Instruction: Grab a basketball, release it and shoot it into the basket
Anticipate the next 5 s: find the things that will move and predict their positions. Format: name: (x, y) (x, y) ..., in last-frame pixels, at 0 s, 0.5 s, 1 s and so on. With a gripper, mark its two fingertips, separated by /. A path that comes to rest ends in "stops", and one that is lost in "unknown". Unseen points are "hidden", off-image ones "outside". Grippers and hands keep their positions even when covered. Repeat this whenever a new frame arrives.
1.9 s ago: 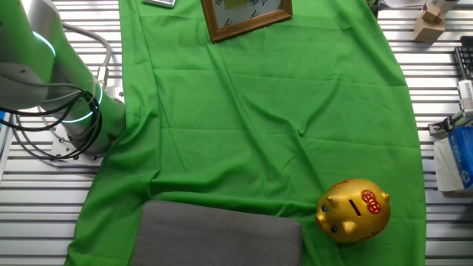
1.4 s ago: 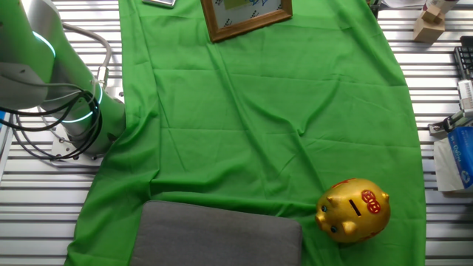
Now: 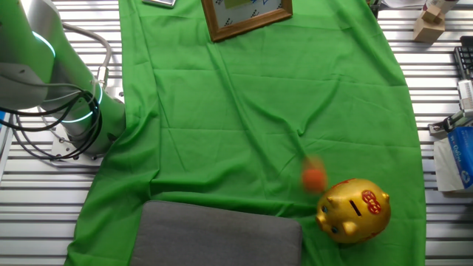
small orange basketball: (313, 177) (222, 182) (169, 185) stops
gripper: outside outside outside outside outside outside outside/(298, 8) outside/(294, 7) (287, 1)/(288, 2) stops

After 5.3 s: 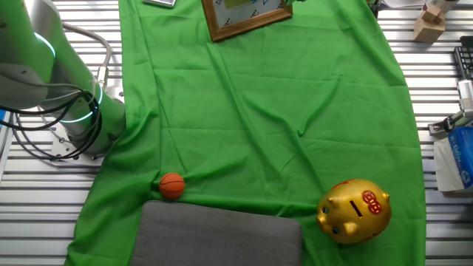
gripper: (288, 2)/(288, 2) (288, 2)/(288, 2) (291, 10)/(291, 10) (301, 39)/(301, 39) (302, 61)/(302, 61) (298, 67)/(298, 67) (295, 67)/(295, 67) (296, 67)/(296, 67) (296, 67)/(296, 67) (302, 77)/(302, 77) (312, 96)/(312, 96)

